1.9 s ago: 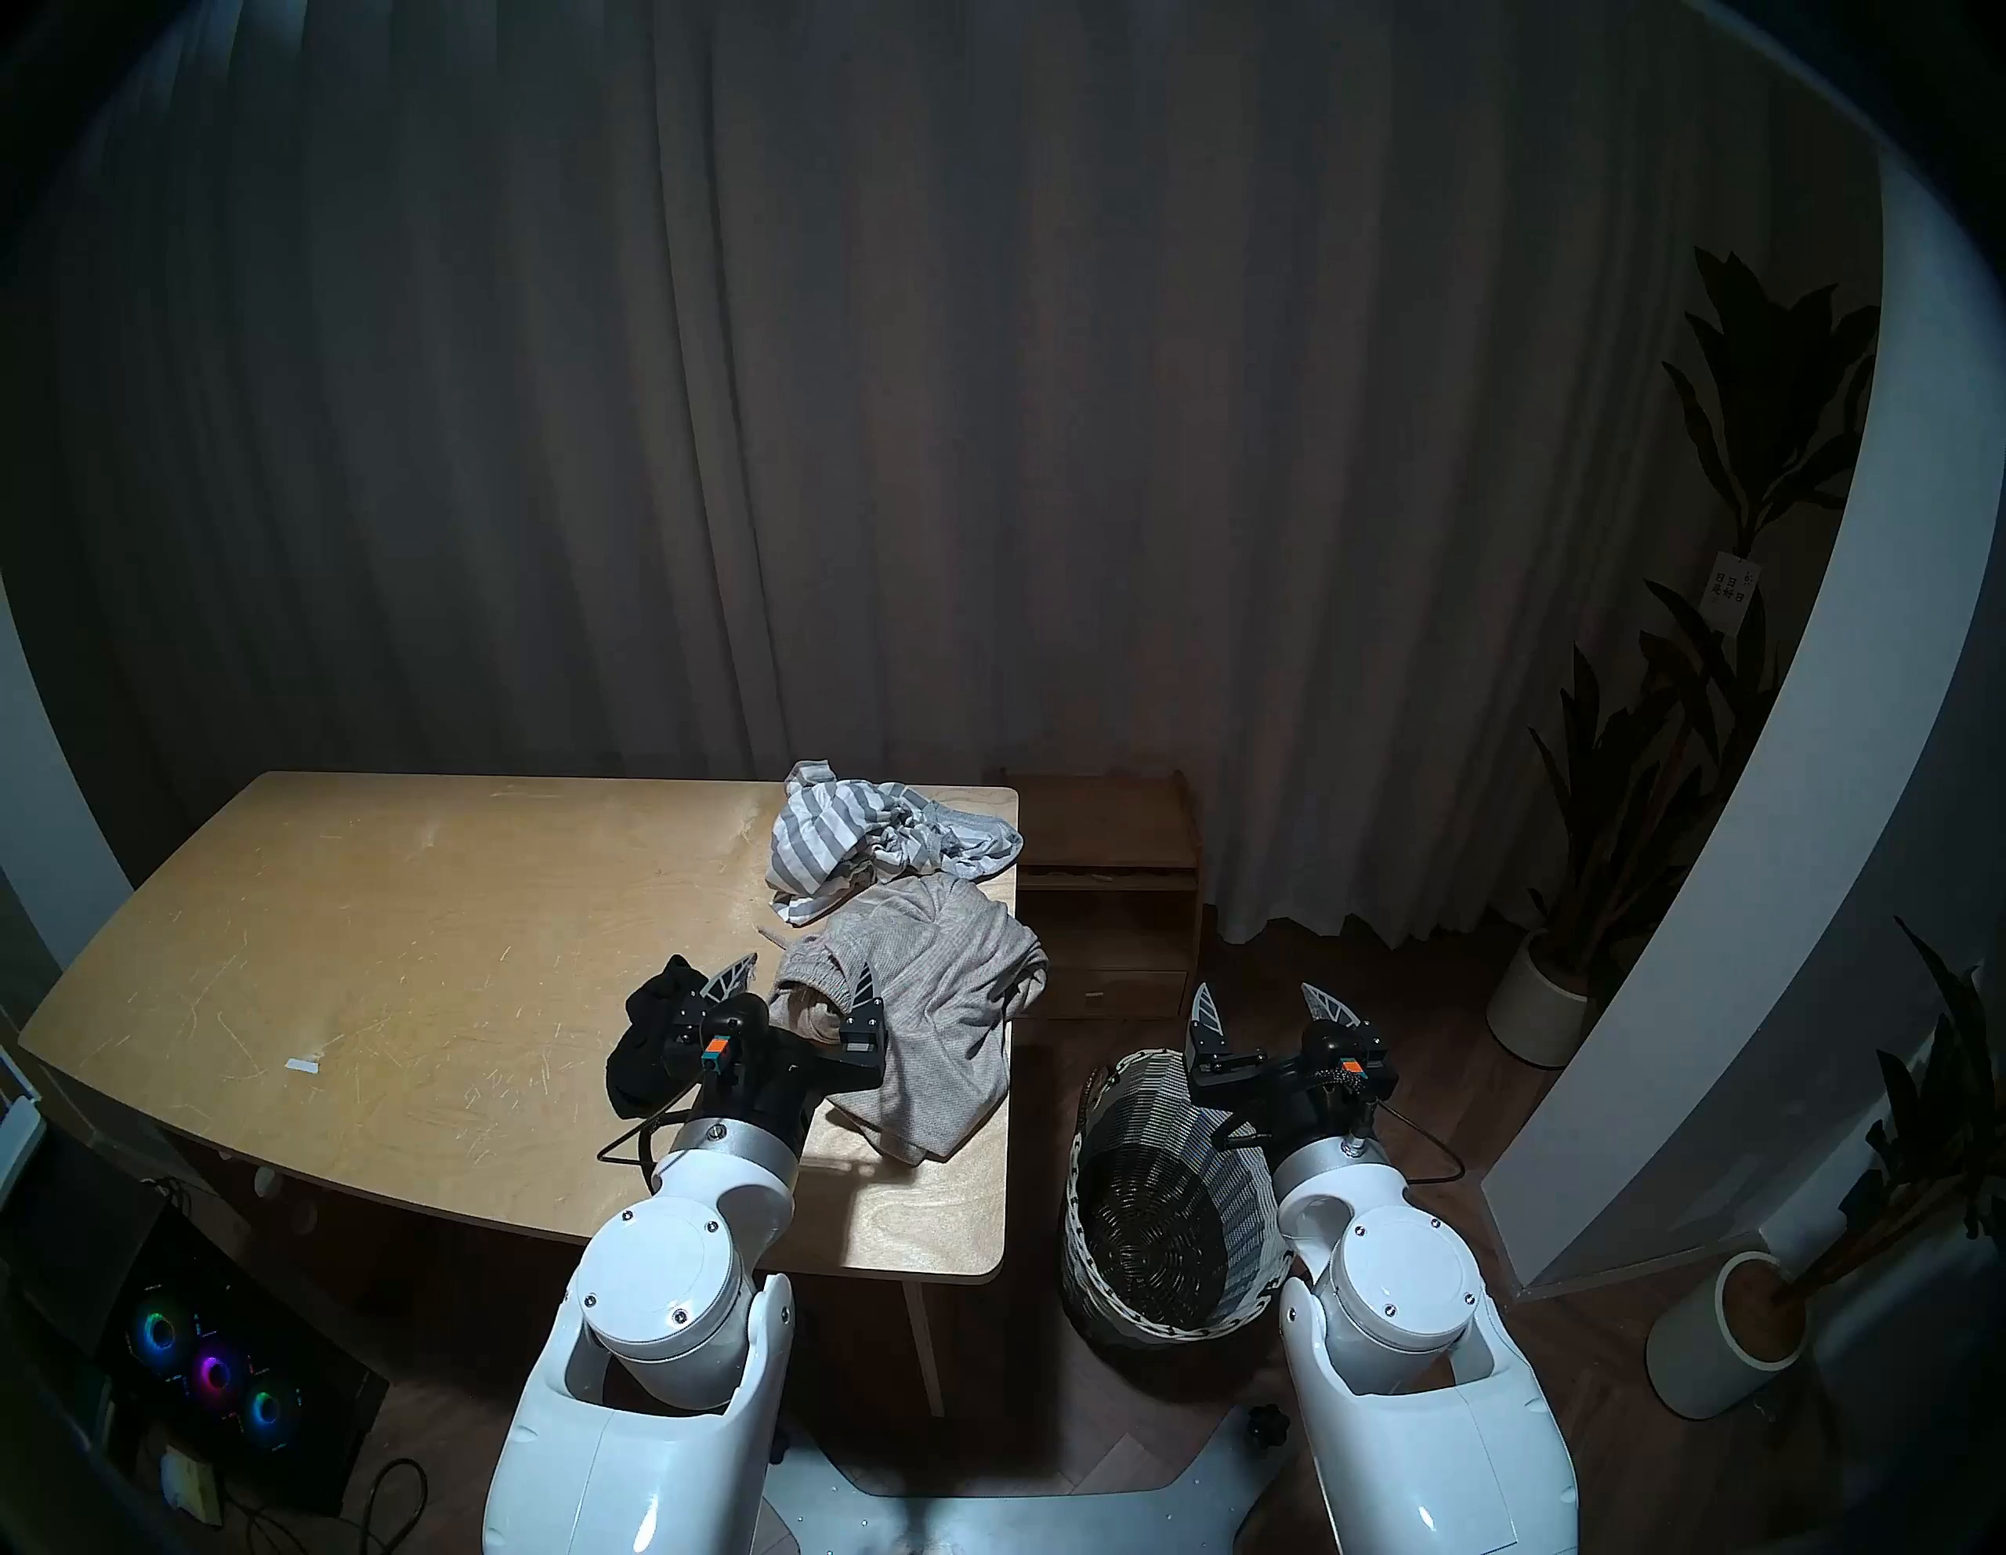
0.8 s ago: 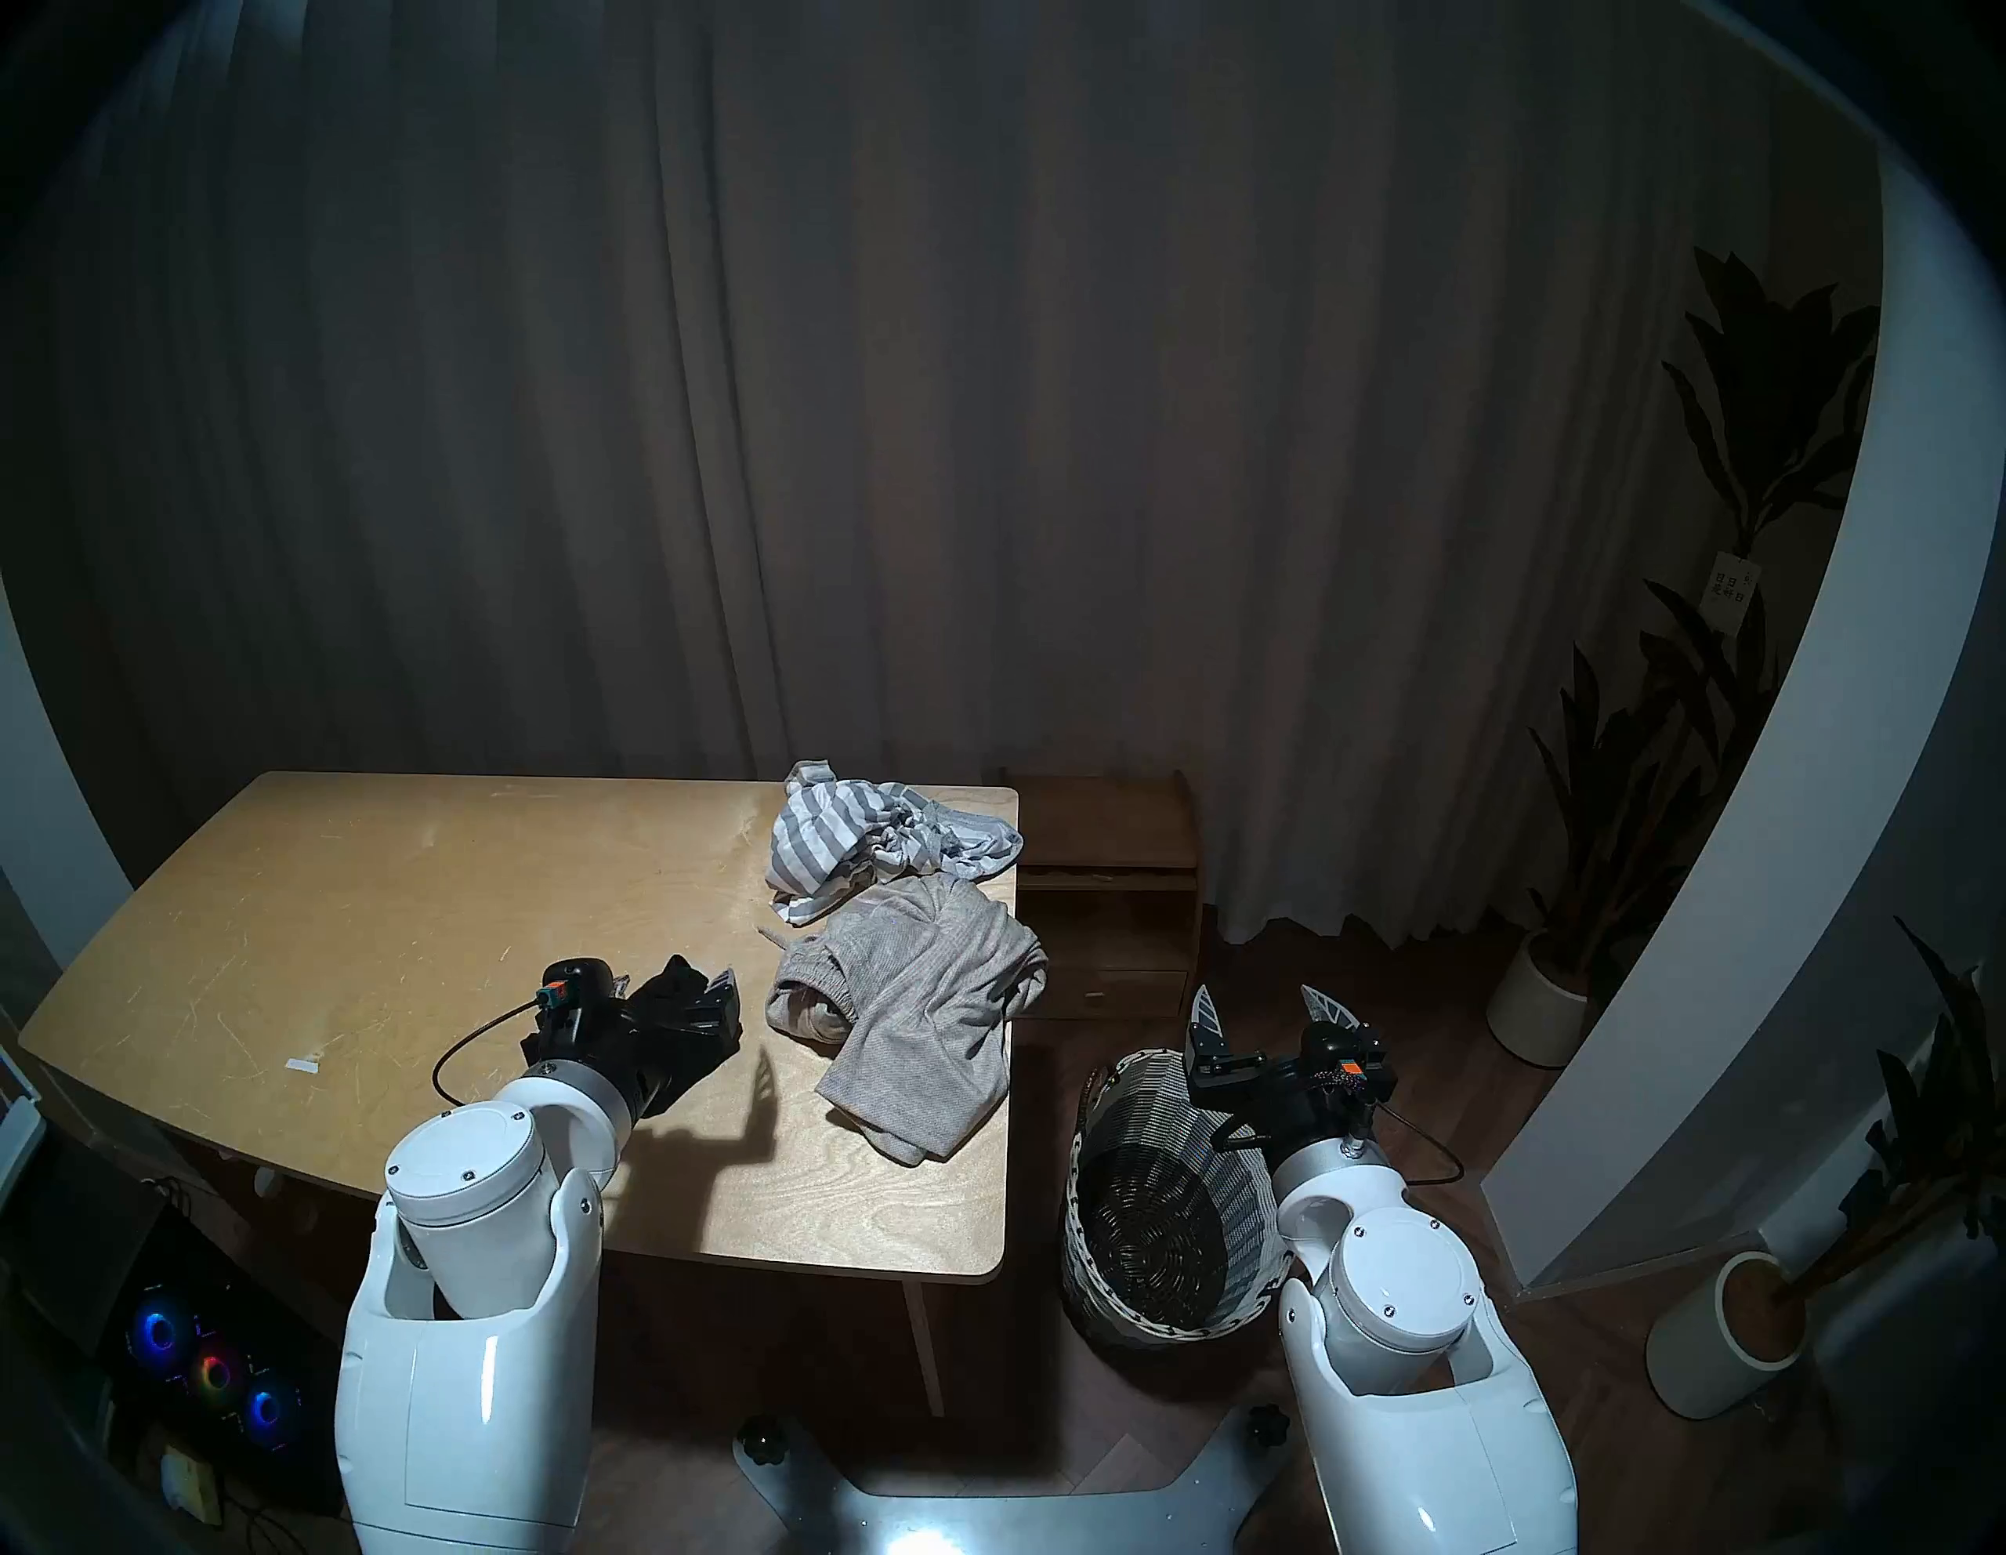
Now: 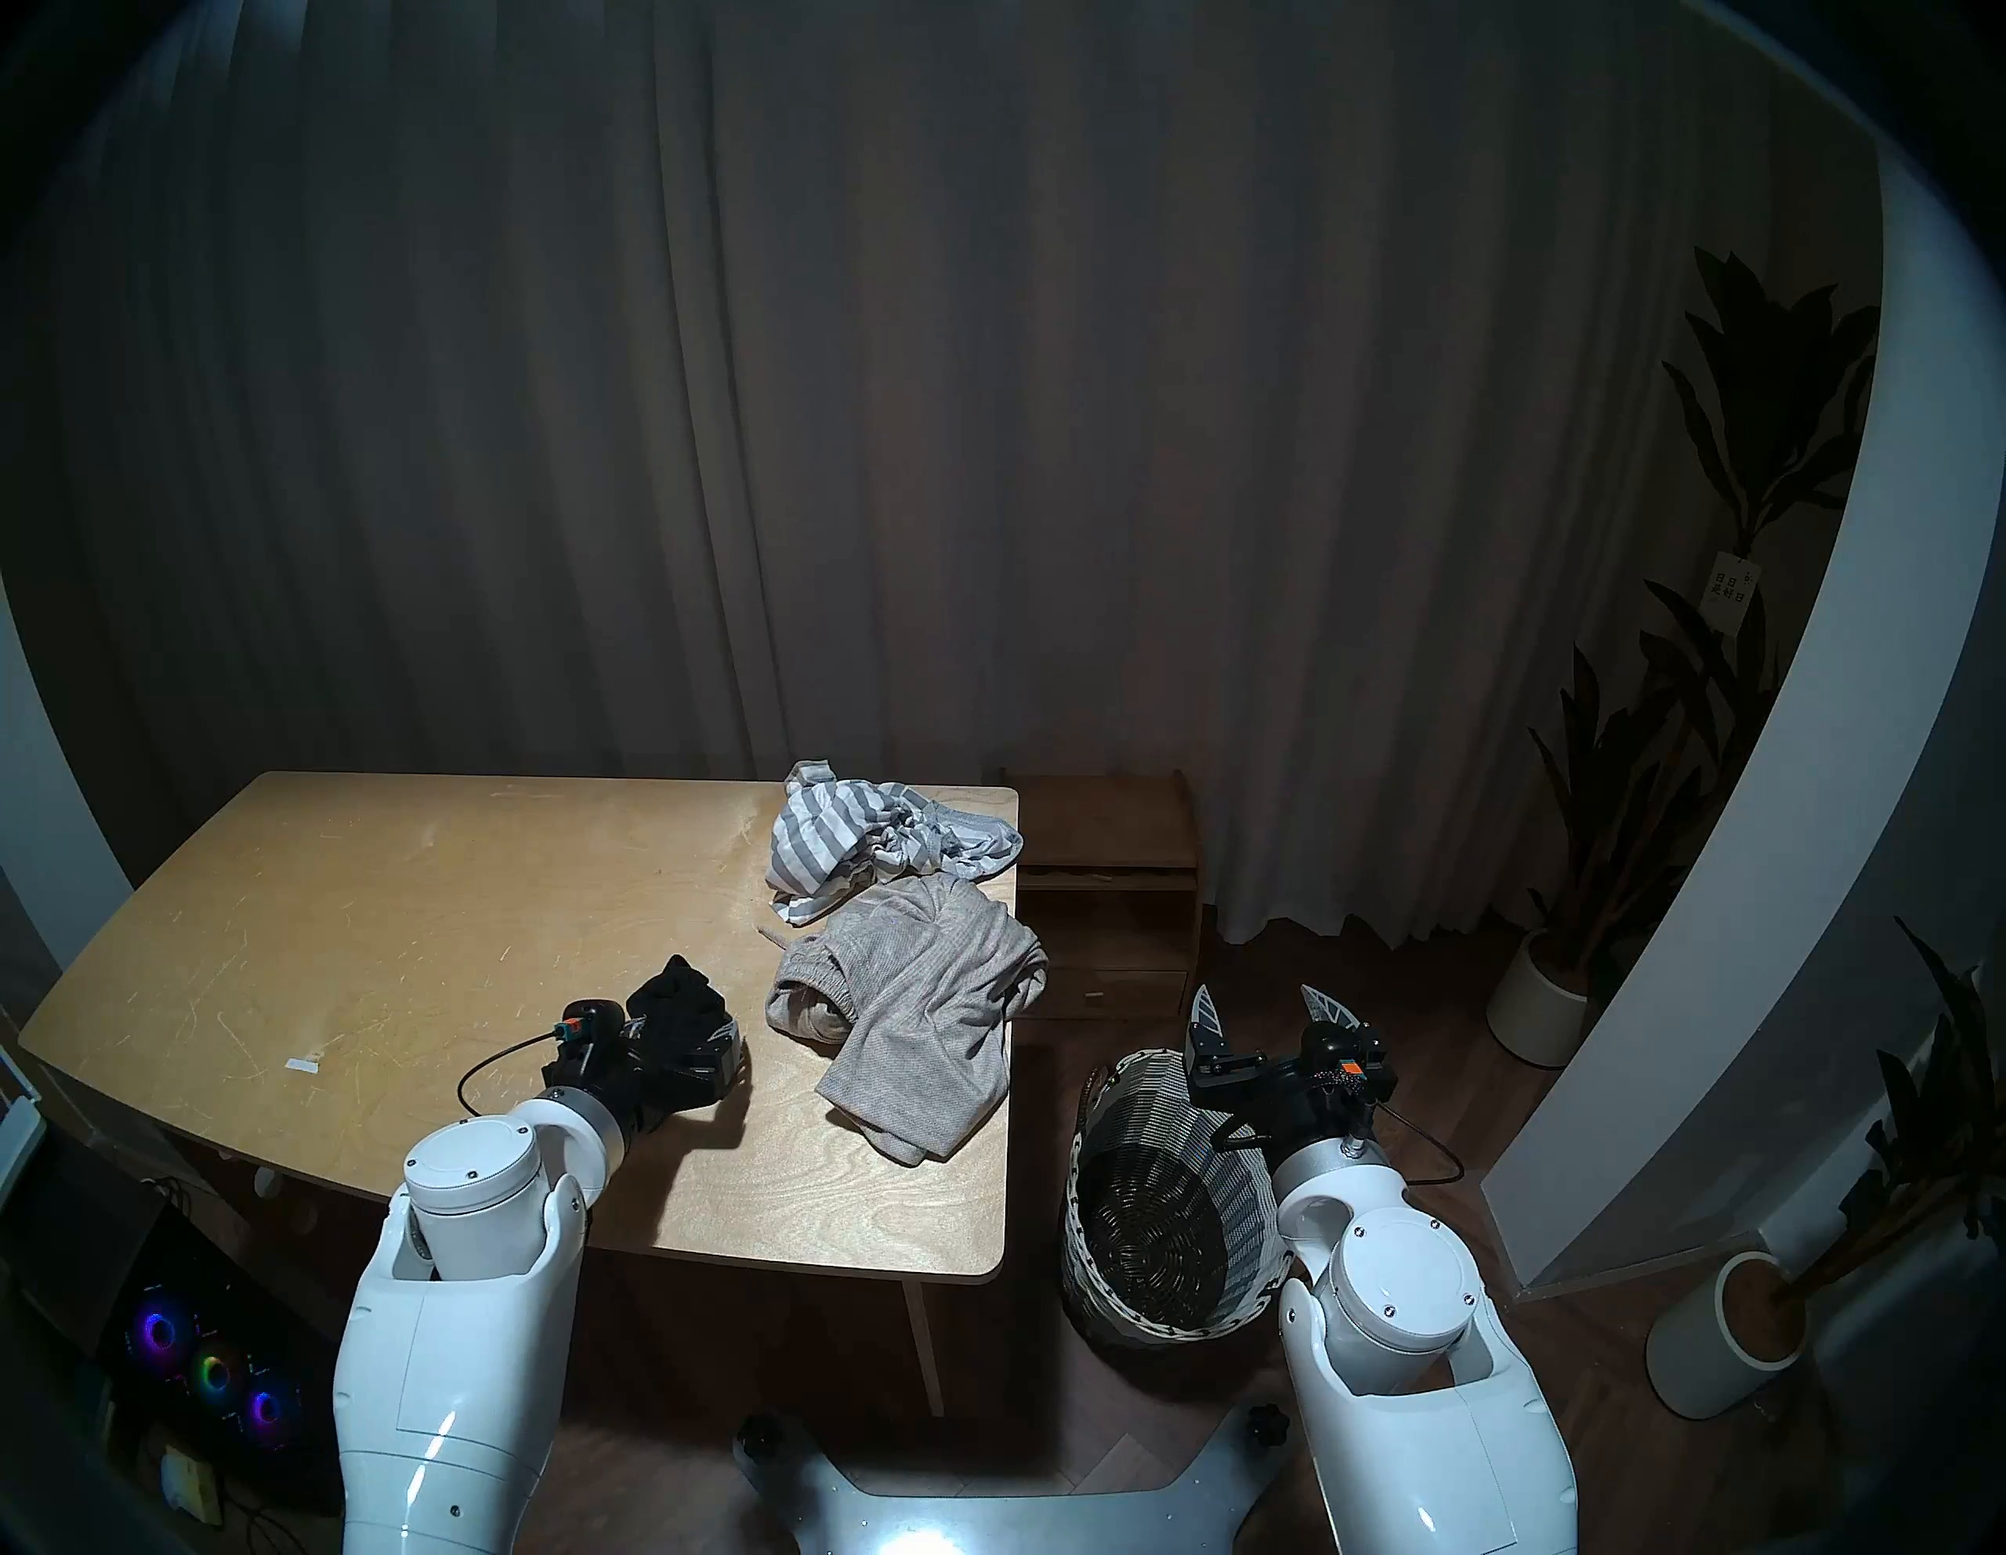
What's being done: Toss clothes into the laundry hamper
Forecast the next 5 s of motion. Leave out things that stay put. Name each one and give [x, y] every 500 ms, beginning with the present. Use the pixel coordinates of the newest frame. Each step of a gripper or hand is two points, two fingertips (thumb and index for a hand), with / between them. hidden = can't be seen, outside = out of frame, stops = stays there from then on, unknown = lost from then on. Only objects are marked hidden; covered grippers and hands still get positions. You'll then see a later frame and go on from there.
black cloth: [671, 1035] [682, 994] [782, 880] [1000, 739] [1106, 764] [1180, 849] [1249, 923] [1183, 1156] [1153, 1223] stops
robot's left gripper: [647, 1021]/[728, 1024] [698, 1002]/[709, 1003] [804, 883]/[816, 885] [1041, 745]/[1055, 750] [1108, 780]/[1121, 786] [1199, 871]/[1211, 878] [1267, 937]/[1278, 944] [1264, 959]/[1276, 969] [1247, 965]/[1311, 1021] [1231, 815]/[1302, 859] [1008, 638]/[1083, 665]
robot's right gripper: [1295, 989]/[1203, 989] [1295, 989]/[1203, 989] [1294, 991]/[1202, 991] [1293, 994]/[1202, 994] [1505, 985]/[1408, 976] [1712, 1041]/[1616, 1026] [1759, 1052]/[1667, 1035] [1767, 1052]/[1676, 1035] [1769, 1049]/[1679, 1031] [1763, 1038]/[1672, 1021] [1655, 860]/[1553, 852]

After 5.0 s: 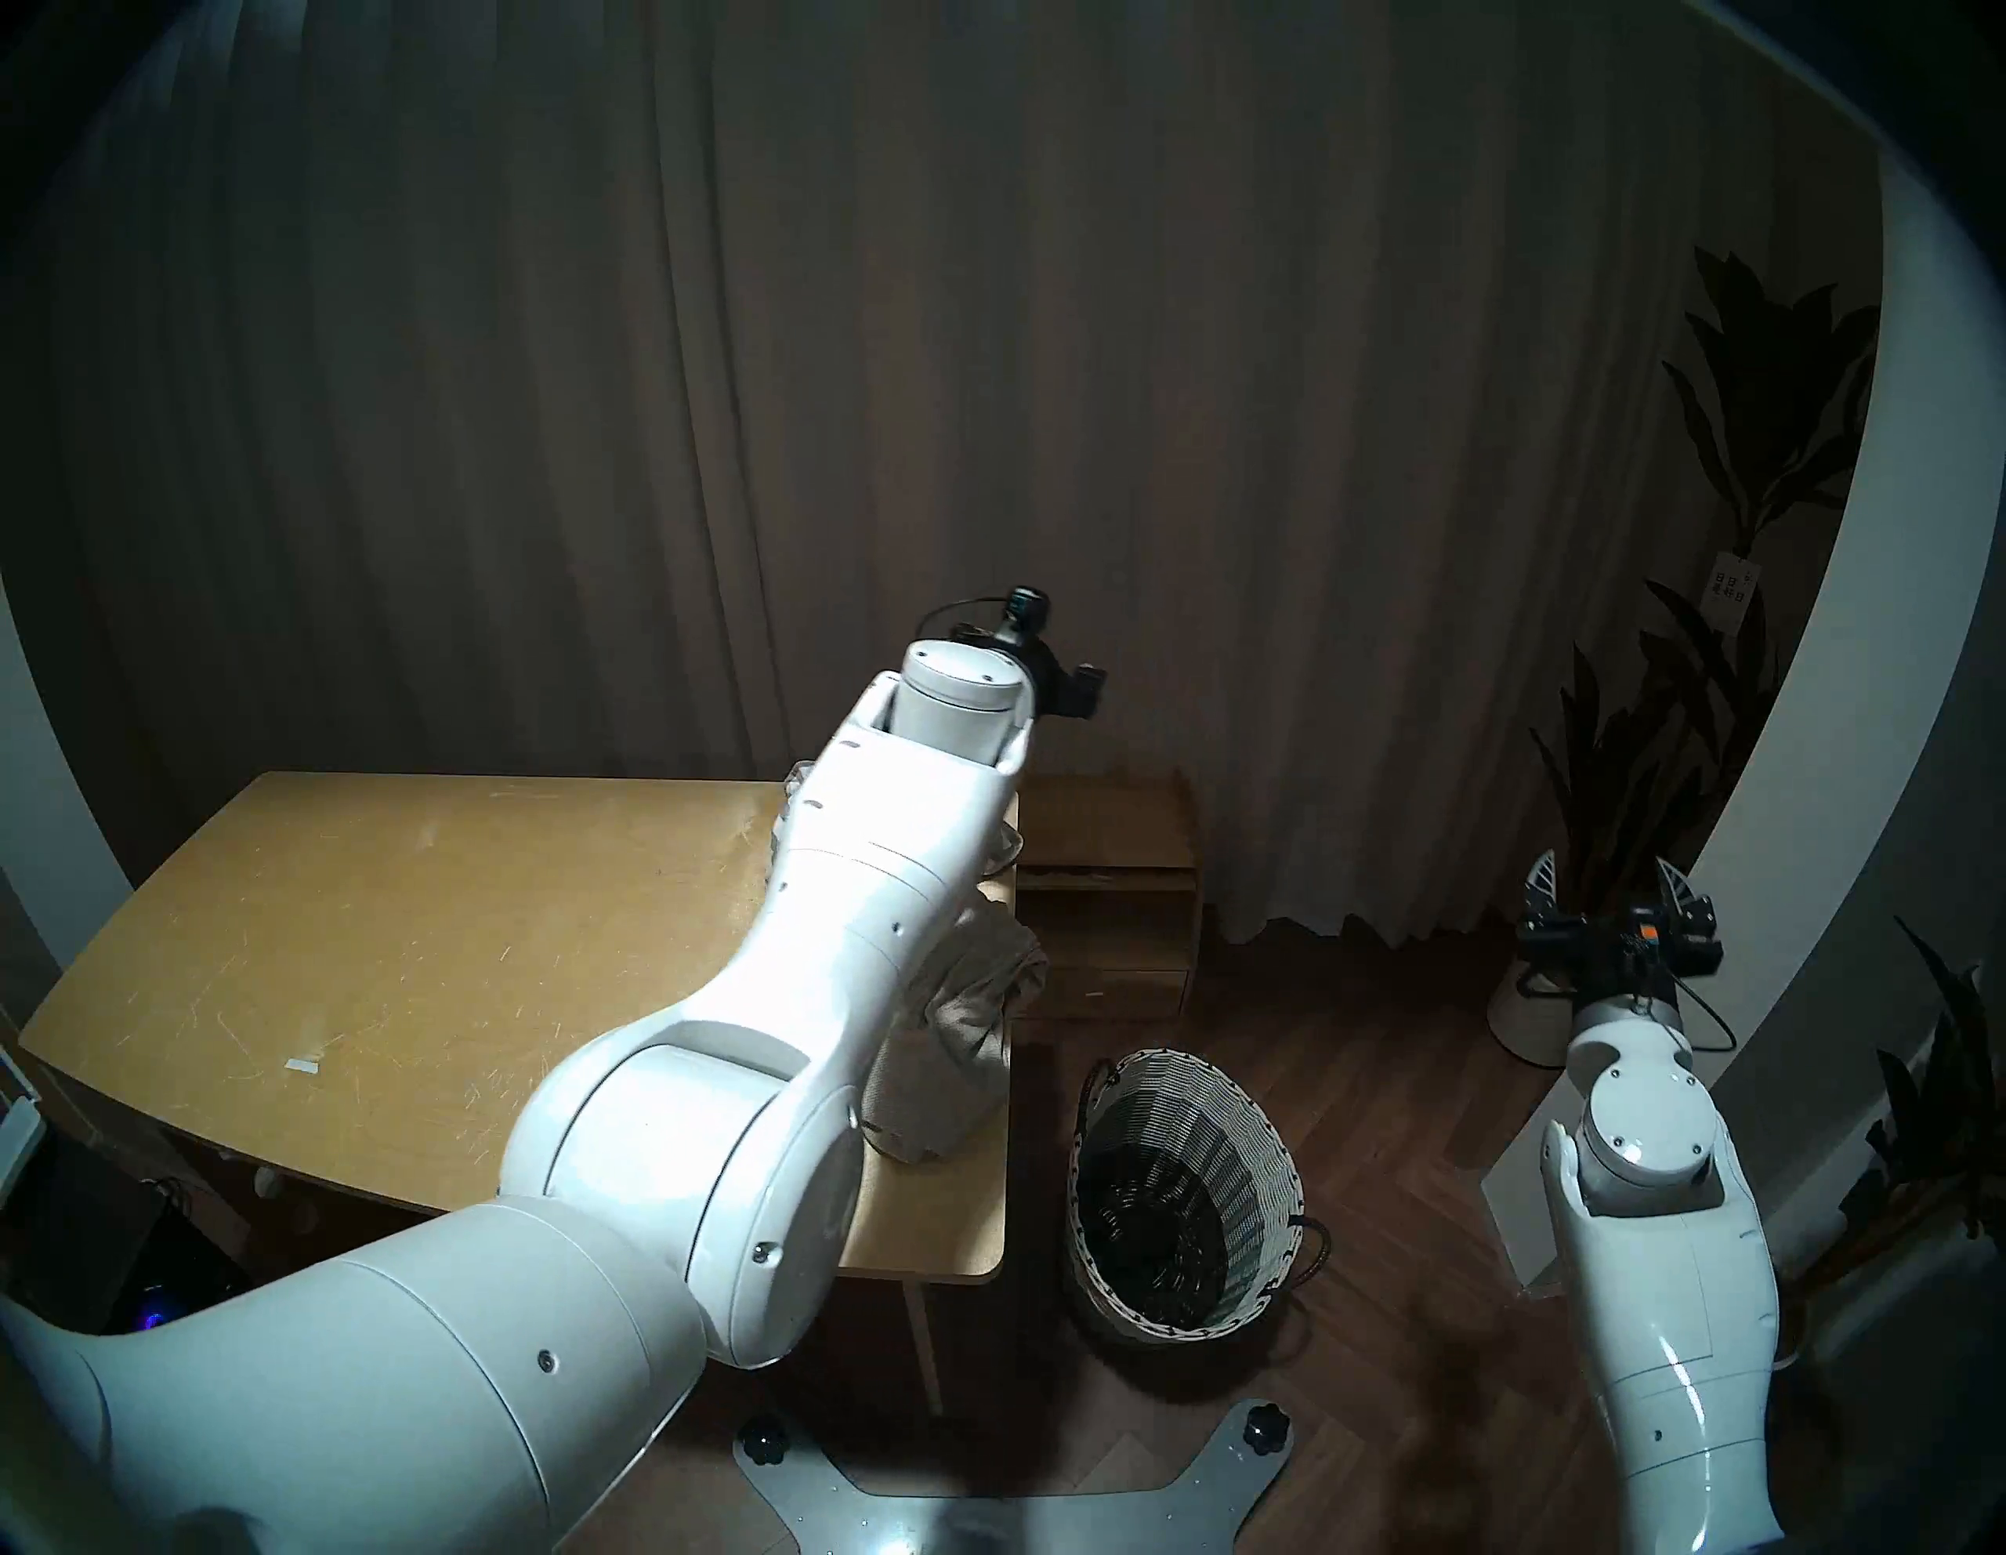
beige shorts: [912, 1010] [912, 1010] [912, 1010] [912, 1010] [912, 1010] [912, 1010] [912, 996] [916, 951] [962, 889] [1161, 821] [1266, 876]
robot's left gripper: [1008, 638]/[1083, 665] [786, 631]/[864, 649] [640, 715]/[720, 728] [604, 747]/[688, 756] [596, 749]/[683, 758] [606, 765]/[696, 776] [607, 778]/[700, 793] [585, 795]/[680, 808] [607, 793]/[701, 805] [684, 806]/[775, 821] [658, 762]/[752, 776]
robot's right gripper: [1655, 860]/[1553, 852] [1467, 726]/[1364, 736] [1226, 754]/[1130, 786] [1040, 912]/[954, 965] [952, 973]/[880, 1045] [923, 942]/[867, 1022] [856, 947]/[807, 1028] [857, 934]/[844, 950] [959, 775]/[944, 783] [1230, 645]/[1213, 645] [1317, 834]/[1303, 832]

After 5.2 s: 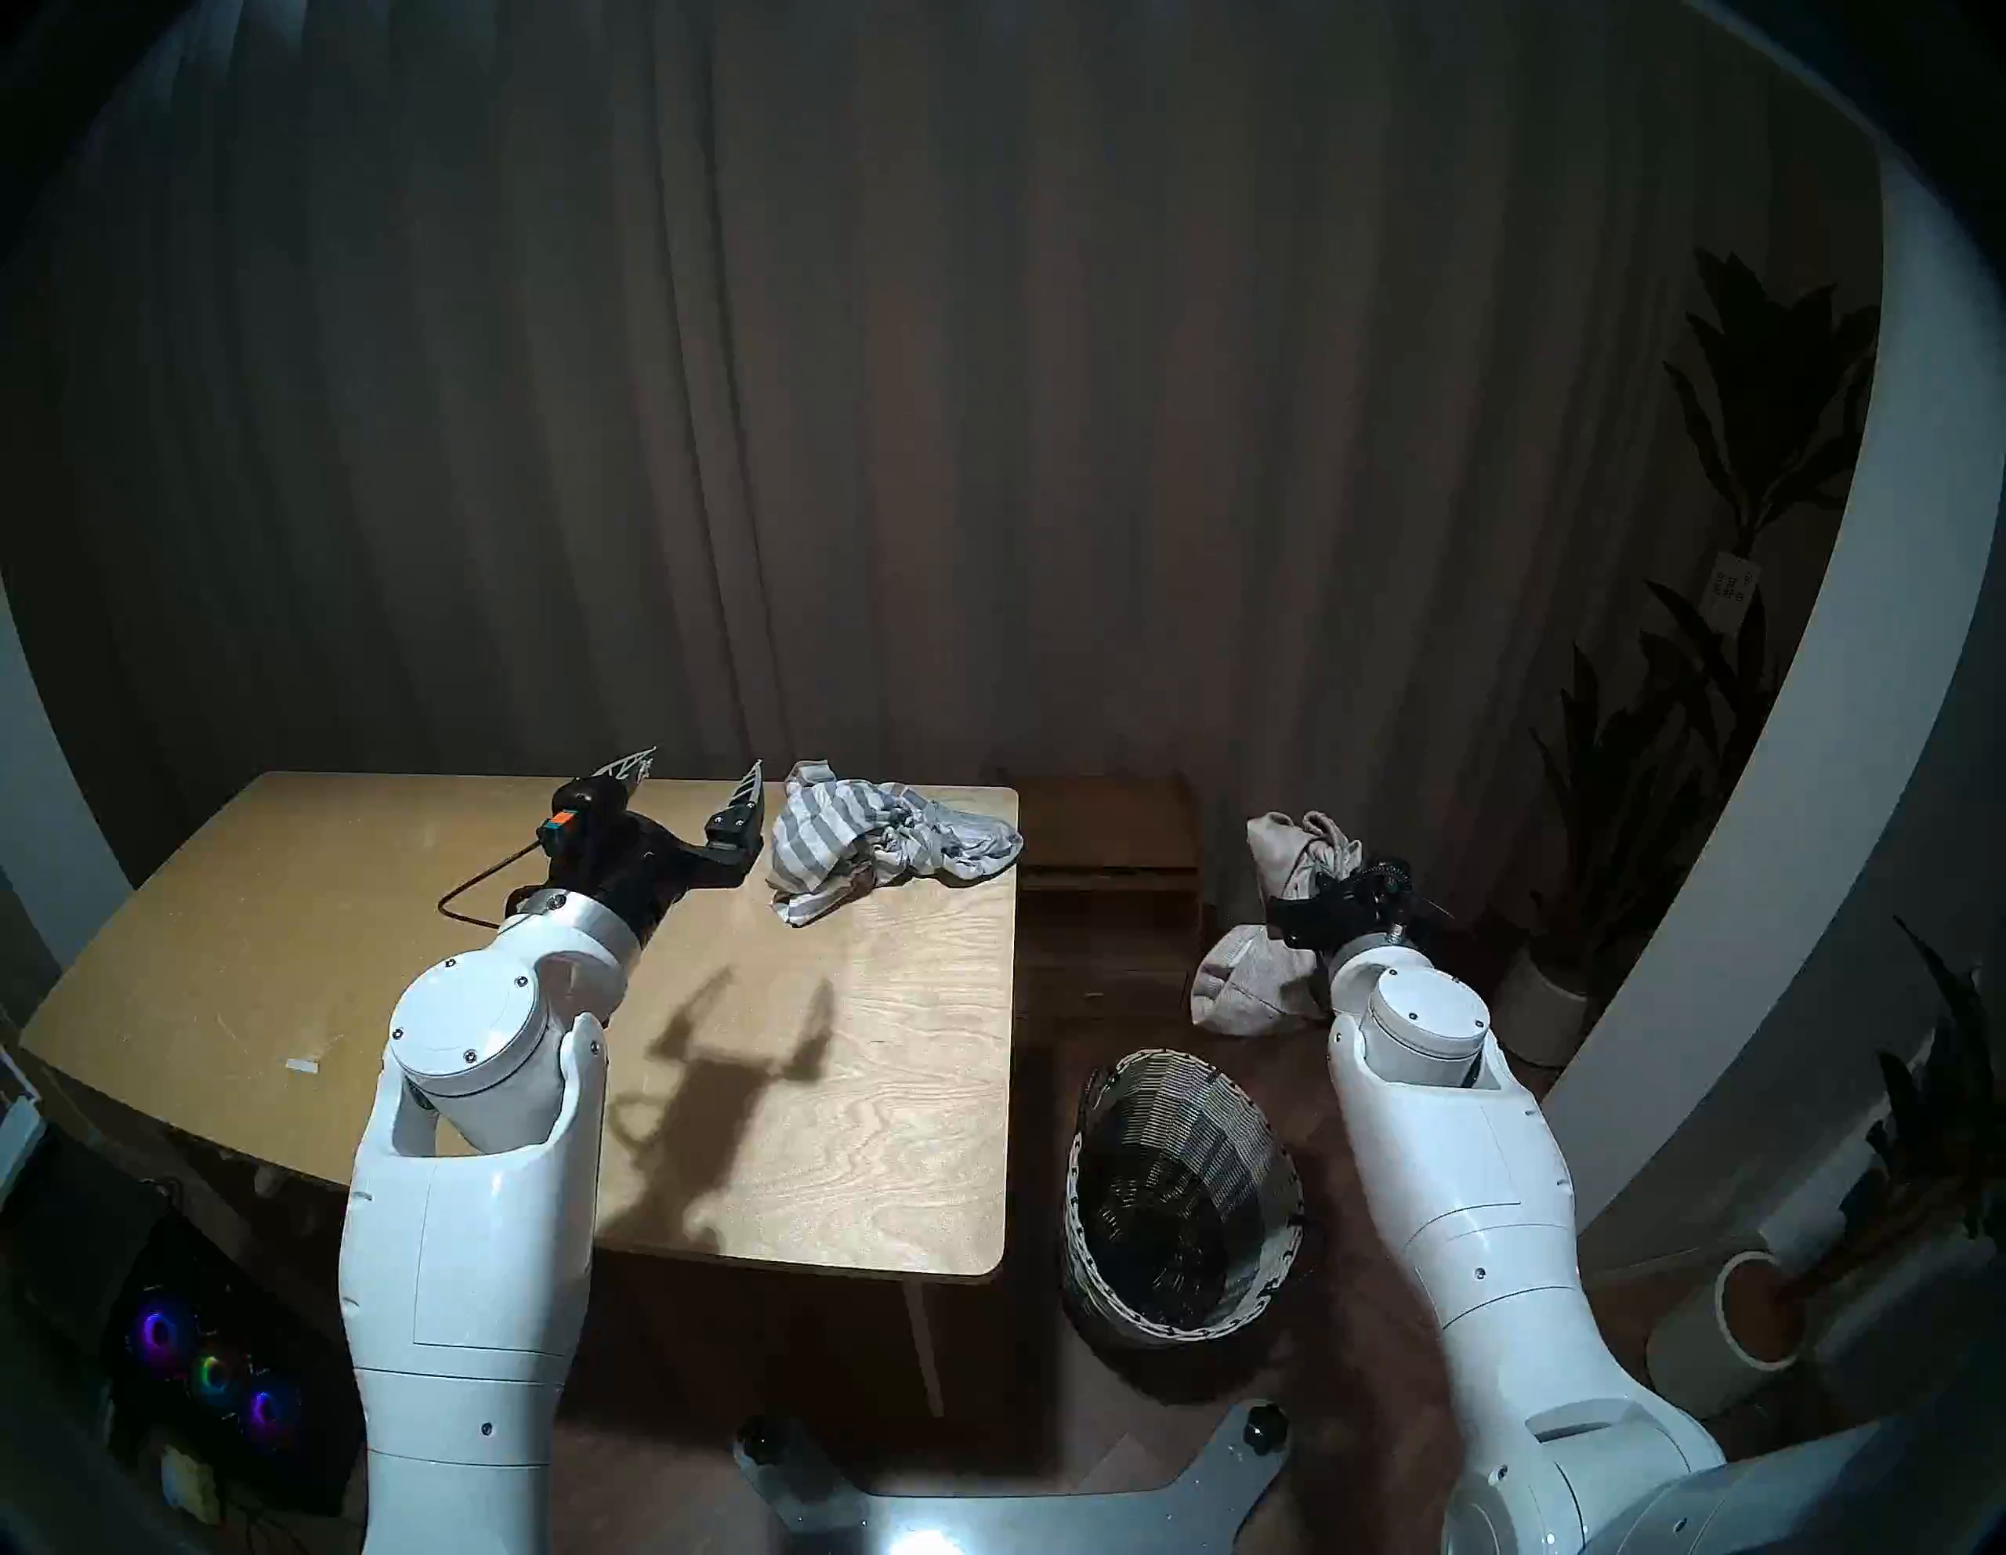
beige shorts: [1282, 931] [1263, 1000] [1238, 1025] [1225, 1023] [1180, 1164] [1147, 1235] stops
human hand: outside outside outside outside outside outside outside outside outside [1977, 581]/[1916, 623] [1932, 612]/[1866, 684]
robot's left gripper: [657, 756]/[752, 770] [668, 738]/[764, 752] [653, 744]/[748, 756] [597, 748]/[694, 757] [560, 745]/[659, 750] [591, 742]/[689, 750] [685, 808]/[769, 826] [806, 835]/[882, 862] [833, 829]/[906, 858] [816, 795]/[887, 824] [777, 798]/[847, 827]
robot's right gripper: [1332, 863]/[1318, 861] [1308, 925]/[1295, 925] [1279, 957]/[1266, 958] [1267, 953]/[1254, 954] [1297, 934]/[1223, 939] [1399, 928]/[1322, 925] [1603, 851]/[1519, 833] [1671, 925]/[1587, 902] [1688, 970]/[1605, 945] [1686, 1000]/[1604, 975] [1684, 1014]/[1601, 989]

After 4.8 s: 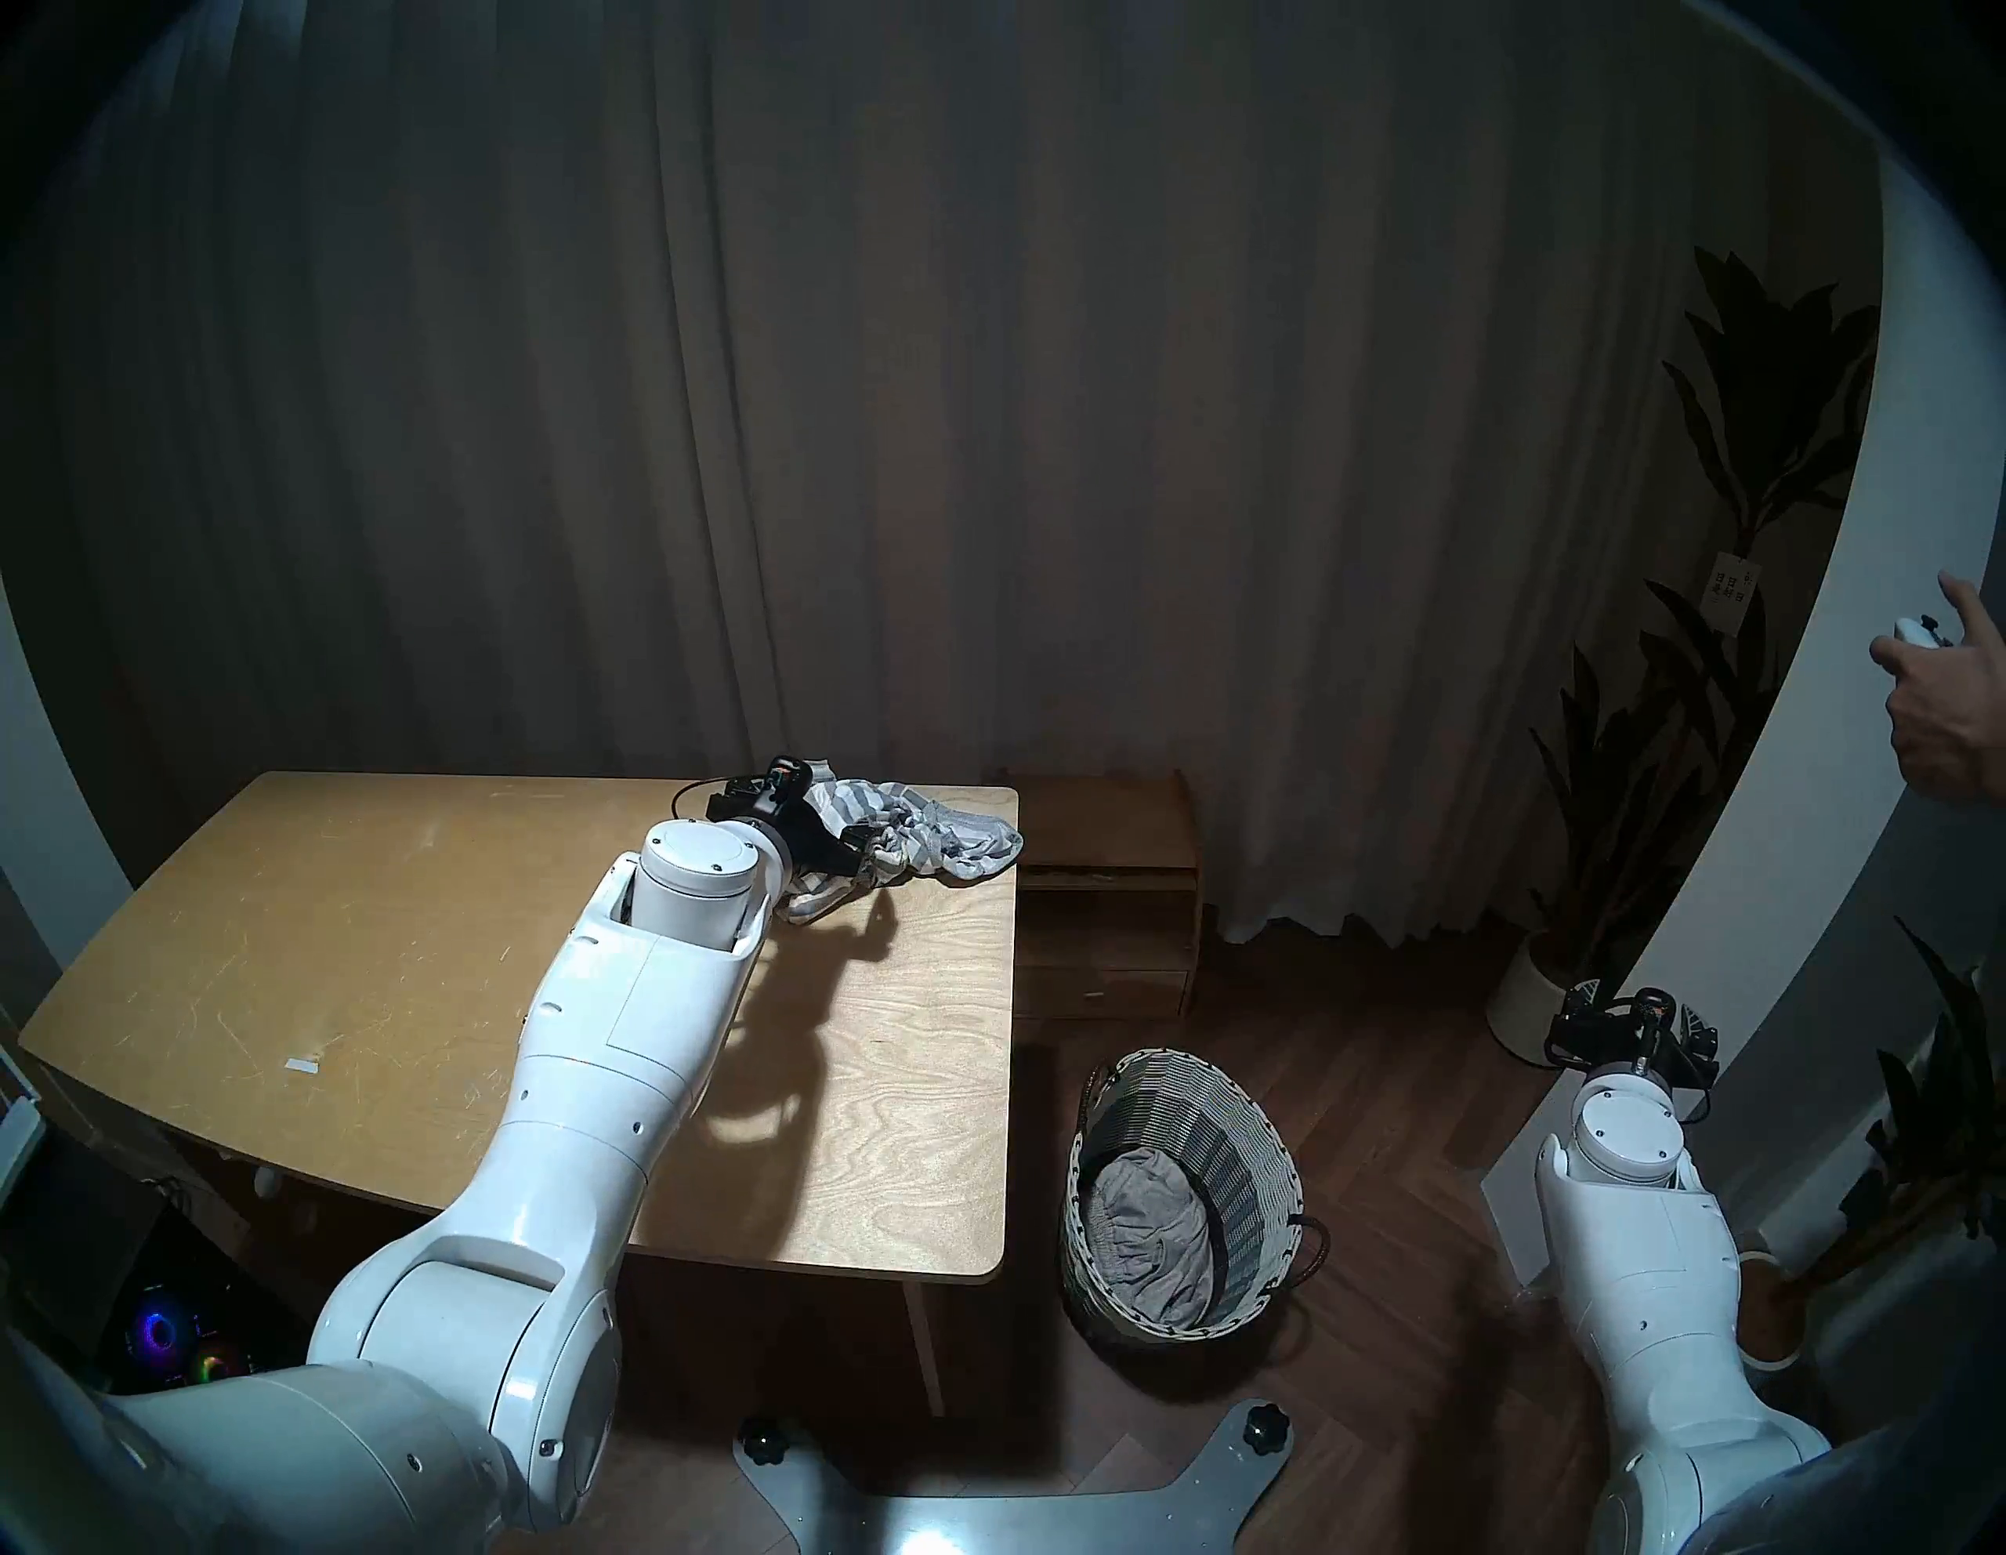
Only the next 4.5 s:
gray and white striped garment: [878, 837] [884, 835] [893, 831] [969, 784] [1168, 746] [1293, 843] [1298, 969] [1262, 982] [1244, 1022] [1176, 1192]
human hand: [1943, 577]/[1874, 646] [1914, 665]/[1853, 742] [1896, 718]/[1840, 799] outside outside outside outside outside outside outside
robot's left gripper: [789, 789]/[860, 818] [781, 826]/[847, 857] [815, 857]/[848, 874] [892, 804]/[894, 805] [1108, 683]/[1110, 684] [1255, 831]/[1257, 833] [1238, 949]/[1240, 951] [1208, 960]/[1210, 961] [1198, 948]/[1221, 964] [1182, 931]/[1246, 973]
robot's right gripper: [1684, 1008]/[1602, 984] [1683, 1025]/[1601, 1001] [1683, 1053]/[1601, 1030] [1633, 1046]/[1549, 1026] [1671, 1058]/[1585, 1035] [1813, 1125]/[1747, 1103] [1819, 1158]/[1765, 1141] [1808, 1167]/[1748, 1150] [1797, 1160]/[1729, 1141] [1799, 1156]/[1730, 1138]

